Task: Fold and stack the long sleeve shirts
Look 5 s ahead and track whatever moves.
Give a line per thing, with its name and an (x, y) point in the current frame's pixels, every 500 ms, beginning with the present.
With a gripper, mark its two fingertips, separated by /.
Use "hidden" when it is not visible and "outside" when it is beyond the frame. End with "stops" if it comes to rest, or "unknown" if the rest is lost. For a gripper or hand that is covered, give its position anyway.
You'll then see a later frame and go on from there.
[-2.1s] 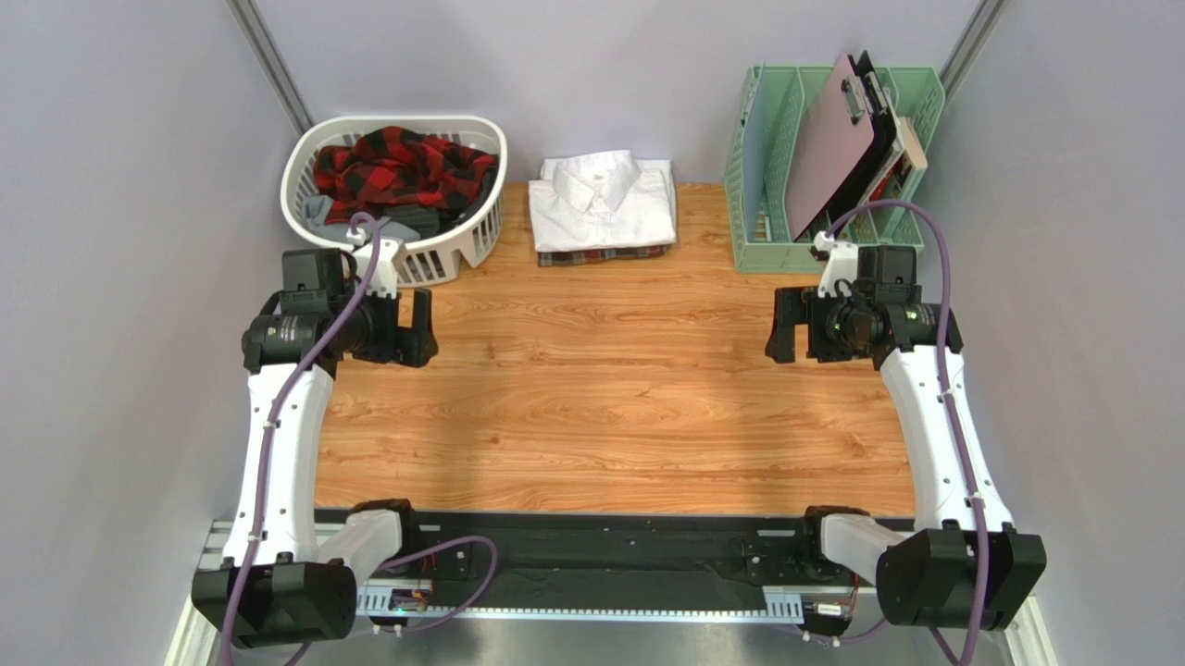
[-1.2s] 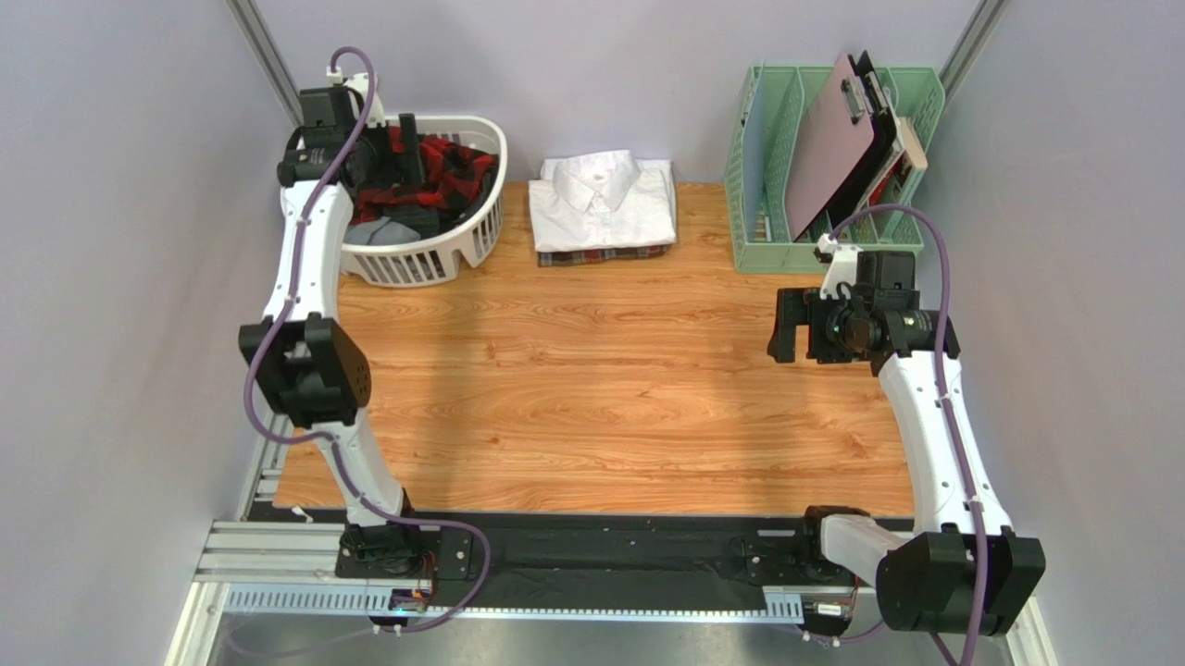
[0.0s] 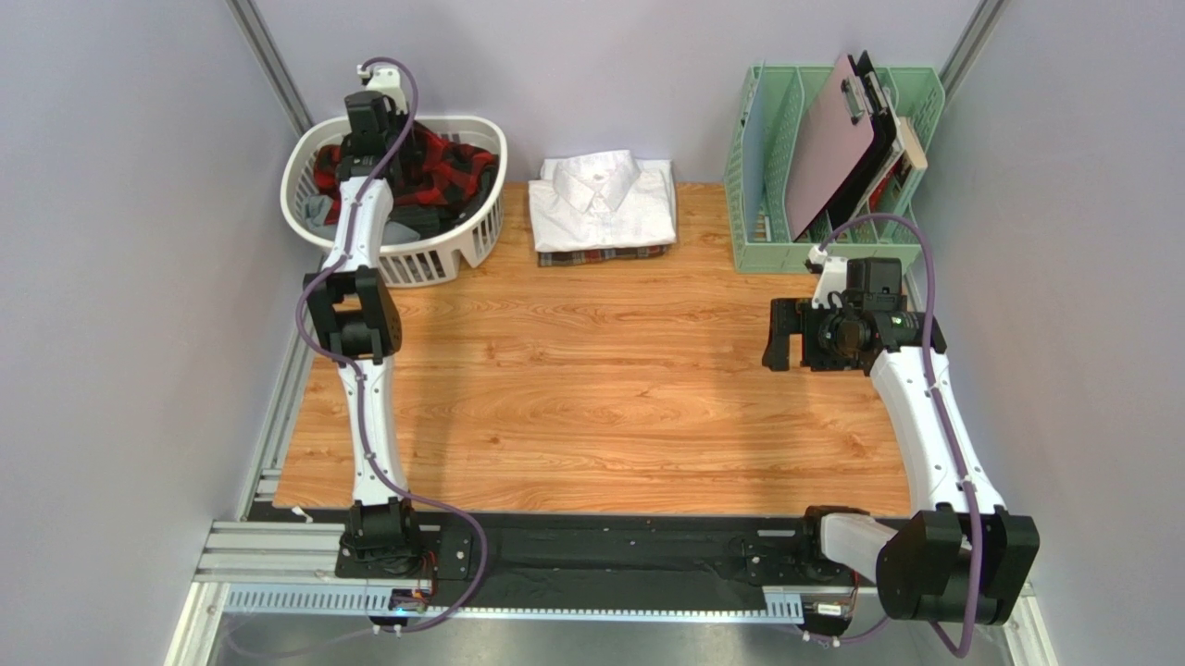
red and black plaid shirt: (404, 170) (404, 173) (404, 181) (406, 181) (409, 181) (373, 97) (393, 145) (436, 200) (509, 277) (606, 374) (631, 404)
robot's left gripper: (406, 137)/(406, 137) (368, 58)/(368, 58) outside (379, 164)/(425, 174) (415, 164)/(415, 164) outside outside outside (533, 28)/(533, 28) (579, 331)/(591, 364) (502, 363)/(522, 396)
robot's right gripper: (765, 362)/(817, 361) (765, 363)/(817, 362) (767, 360)/(820, 358) (765, 360)/(817, 358) (763, 362)/(815, 359) (764, 362)/(816, 358) (765, 364)/(817, 360) (766, 363)/(818, 359) (766, 363)/(819, 359) (757, 361)/(807, 355) (685, 377)/(722, 359)

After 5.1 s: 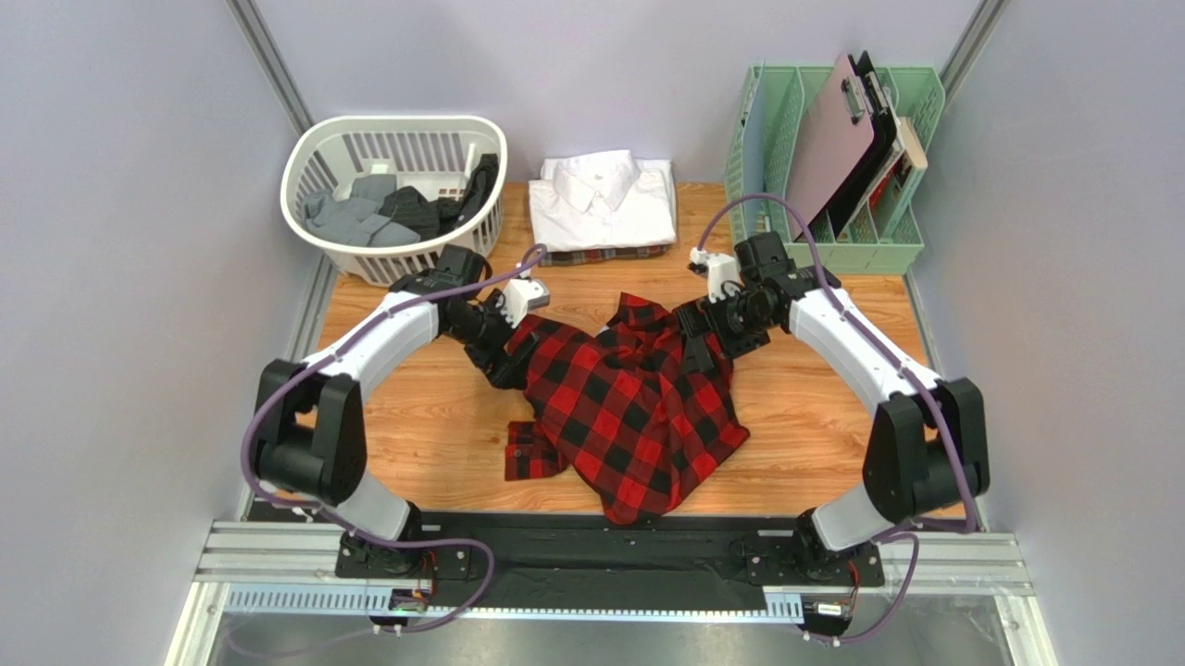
red and black plaid shirt: (629, 405) (629, 405) (625, 387) (618, 358) (617, 361) (609, 353) (608, 342) (616, 335) (618, 336) (611, 369) (605, 390)
robot's left gripper: (504, 355)/(526, 386) (513, 313)/(536, 341) (505, 303)/(505, 303) (450, 315)/(478, 347) (464, 368)/(480, 401) (428, 349)/(450, 375) (466, 378)/(471, 416) (505, 387)/(503, 425) (518, 396)/(518, 396) (515, 351)/(515, 351) (516, 447)/(516, 447)
robot's right gripper: (683, 371)/(722, 355) (678, 332)/(710, 320) (730, 329)/(730, 329) (744, 362)/(778, 355) (663, 433)/(682, 399) (619, 439)/(619, 439) (644, 301)/(644, 301) (652, 309)/(652, 309) (653, 306)/(653, 306) (658, 301)/(658, 301) (669, 289)/(669, 289)

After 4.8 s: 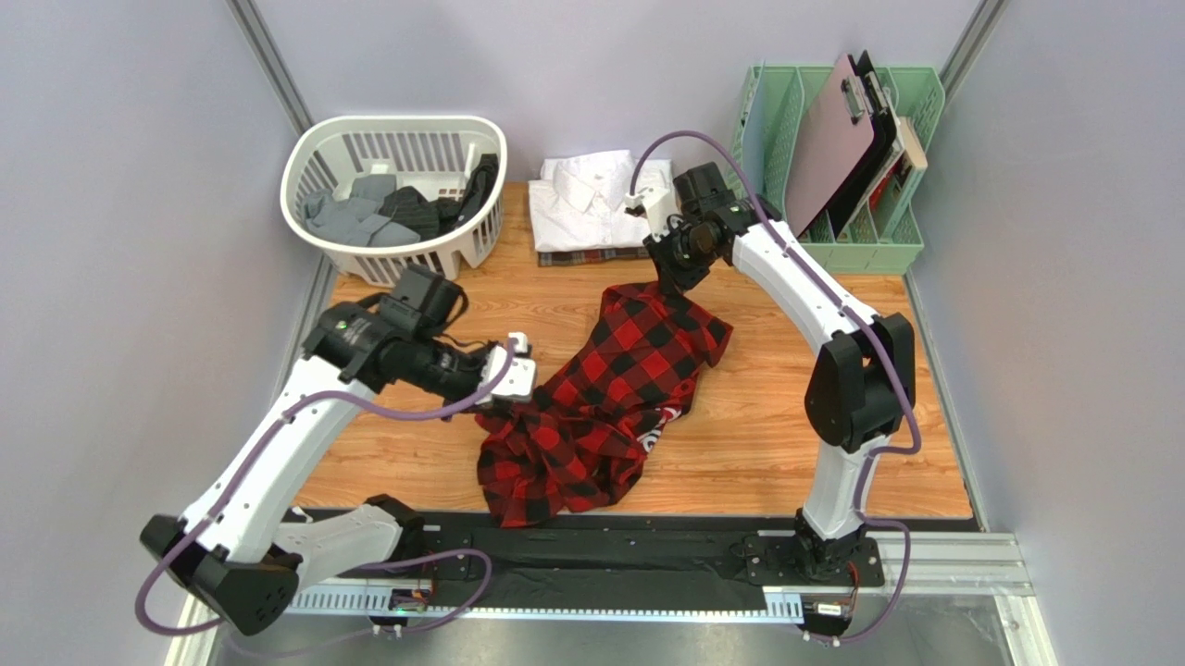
red and black plaid shirt: (600, 407) (615, 361) (607, 339) (607, 339) (607, 340) (590, 358) (589, 361) (589, 361) (592, 352) (584, 362) (597, 351)
robot's left gripper: (516, 414)/(516, 414) (482, 400)/(482, 400) (444, 347)/(450, 381) (574, 267)/(585, 306) (584, 321)/(584, 321) (474, 376)/(472, 391) (573, 255)/(583, 286) (591, 290)/(592, 290) (566, 220)/(566, 220) (568, 325)/(568, 325) (677, 214)/(677, 214)
robot's right gripper: (666, 291)/(666, 291) (691, 234)/(691, 234) (701, 313)/(701, 313) (707, 332)/(707, 332) (713, 328)/(713, 328) (721, 351)/(721, 351) (726, 382)/(726, 382) (725, 376)/(725, 376) (723, 346)/(723, 346) (727, 360)/(754, 337) (702, 354)/(733, 304)

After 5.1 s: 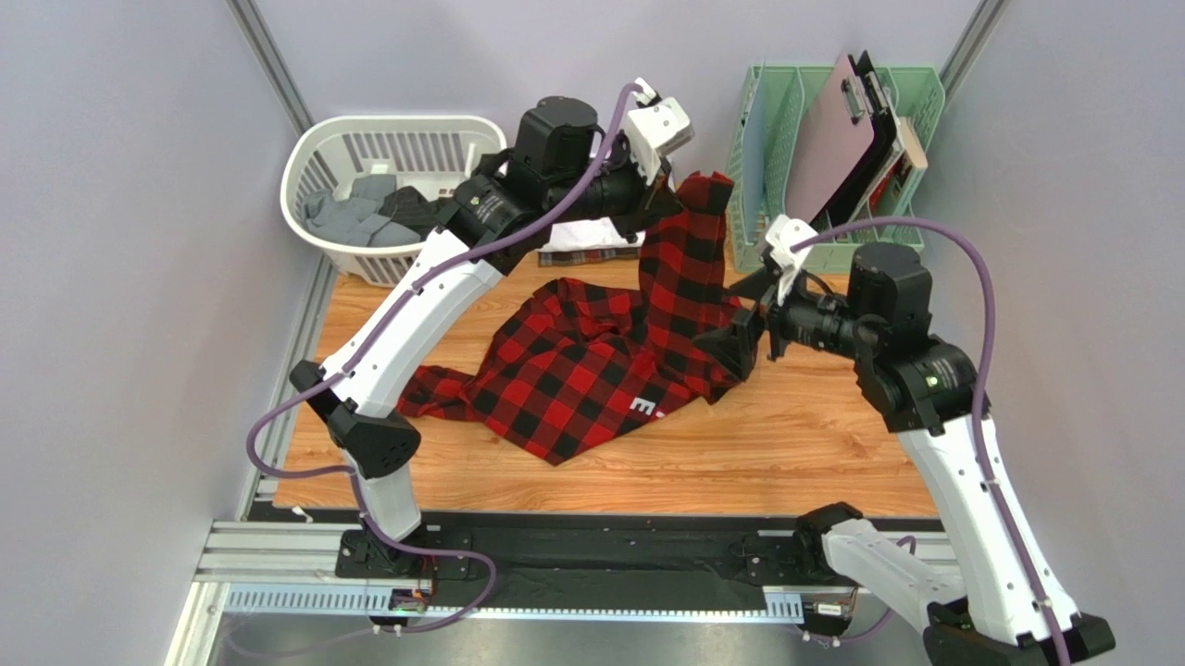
red and black plaid shirt: (602, 348) (608, 348) (613, 355) (607, 364) (607, 364) (607, 364) (611, 361) (628, 347) (617, 405) (596, 455) (596, 455)
robot's left gripper: (684, 205)/(684, 205) (689, 172)/(689, 172) (646, 353)/(640, 385) (577, 268)/(589, 293) (605, 283)/(612, 307) (608, 303)/(611, 324) (605, 318)/(605, 319) (556, 234)/(556, 234) (507, 442)/(505, 450) (462, 382)/(468, 396) (465, 378)/(473, 393)
robot's right gripper: (694, 338)/(728, 290) (684, 285)/(709, 263) (768, 301)/(768, 301) (764, 361)/(764, 361) (766, 364)/(766, 364) (768, 355)/(768, 355) (771, 348)/(771, 348) (830, 280)/(830, 280) (815, 355)/(815, 355) (710, 366)/(710, 366) (718, 431)/(718, 431)

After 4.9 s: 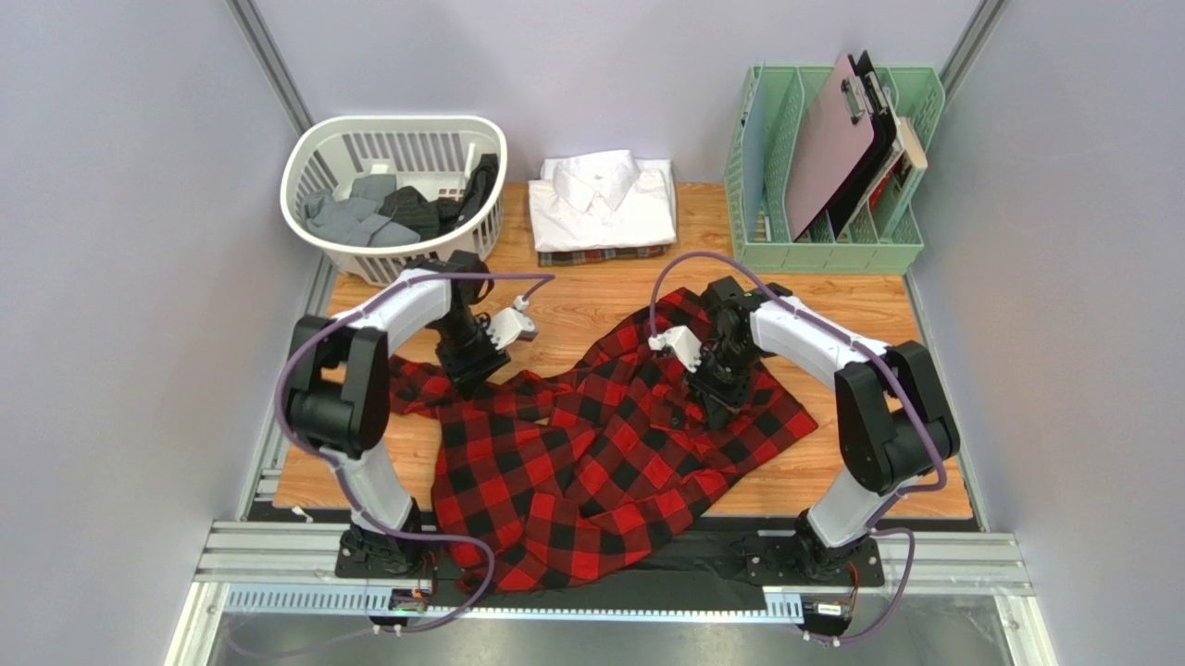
red and black plaid shirt: (596, 455) (596, 455) (596, 455) (596, 443) (596, 423) (586, 379) (608, 391) (609, 392) (619, 399) (622, 396) (631, 394)
robot's left gripper: (461, 382)/(469, 399) (498, 351)/(498, 351) (491, 375)/(497, 394) (525, 380)/(525, 380) (533, 266)/(533, 266) (553, 205)/(553, 205) (491, 264)/(513, 288) (459, 392)/(464, 398) (475, 342)/(475, 342) (468, 334)/(472, 339) (470, 363)/(470, 363)
robot's right gripper: (715, 426)/(715, 426) (718, 430)/(718, 430) (719, 413)/(719, 413) (723, 424)/(723, 424) (732, 385)/(732, 385) (725, 499)/(725, 497) (727, 396)/(729, 382) (731, 428)/(733, 423) (737, 471)/(740, 464) (707, 389)/(711, 383) (741, 390)/(745, 386)

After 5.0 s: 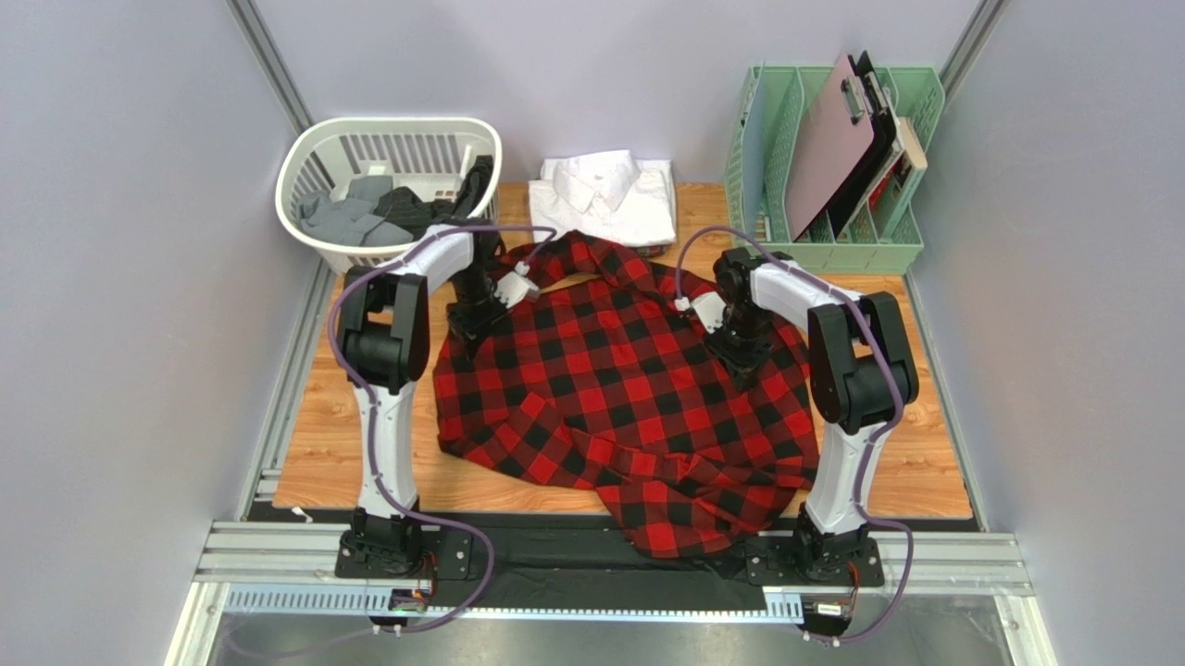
red and black plaid shirt: (631, 394) (648, 381) (648, 381) (648, 382) (643, 388) (631, 396) (629, 400) (623, 411) (616, 414) stops
robot's left gripper: (472, 358)/(472, 358) (494, 308)/(499, 315) (565, 339)/(561, 359) (579, 389)/(569, 406) (540, 442)/(540, 442) (507, 504)/(496, 522) (496, 388)/(499, 398) (462, 427)/(462, 427) (476, 362)/(478, 377) (488, 328)/(497, 347) (488, 307)/(501, 323)
robot's right gripper: (743, 390)/(747, 387) (736, 388)/(746, 382) (728, 377)/(736, 371) (730, 384)/(739, 379) (733, 384)/(741, 379) (736, 386)/(744, 381) (754, 410)/(762, 404) (754, 483)/(759, 474) (692, 341)/(699, 332) (650, 281)/(664, 271) (620, 278)/(635, 265)

